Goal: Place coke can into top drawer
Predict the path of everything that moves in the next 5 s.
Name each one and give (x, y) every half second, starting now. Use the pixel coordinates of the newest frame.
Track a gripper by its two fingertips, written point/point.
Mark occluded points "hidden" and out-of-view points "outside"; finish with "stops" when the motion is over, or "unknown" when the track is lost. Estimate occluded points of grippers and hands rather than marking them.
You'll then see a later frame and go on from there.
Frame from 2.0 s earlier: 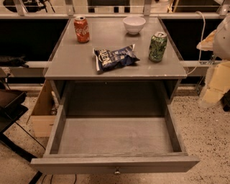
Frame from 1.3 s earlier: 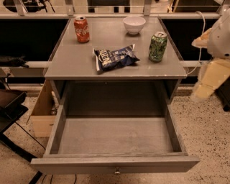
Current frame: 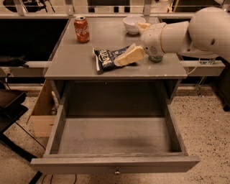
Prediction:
robot gripper: (115, 63)/(135, 24) (112, 59)/(132, 21) (99, 48)/(123, 19) (83, 35)/(112, 16) (75, 26)/(105, 11) (74, 22)/(101, 9) (78, 23)/(103, 11) (73, 23)/(98, 11) (68, 23)/(94, 11) (65, 23)/(90, 12) (68, 22)/(87, 14)

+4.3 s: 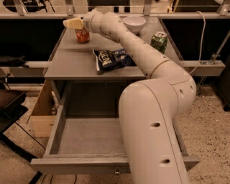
red coke can: (82, 29) (82, 29) (82, 29) (83, 26) (91, 17) (99, 14) (106, 42) (116, 74) (121, 92) (123, 102) (123, 106)
robot gripper: (64, 23)/(91, 11) (67, 22)/(88, 13) (70, 22)/(84, 15) (73, 19)/(84, 14) (80, 9)/(91, 6) (87, 5)/(99, 1) (92, 35)/(108, 23) (105, 69)/(118, 57) (112, 88)/(123, 77) (115, 99)/(125, 89) (116, 103)/(126, 93)

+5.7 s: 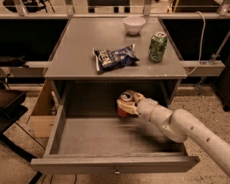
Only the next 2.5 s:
robot gripper: (118, 101)/(127, 91) (115, 105)/(132, 88) (115, 111)/(138, 87) (120, 116)/(142, 88) (139, 123)/(158, 91) (156, 128)/(171, 93)

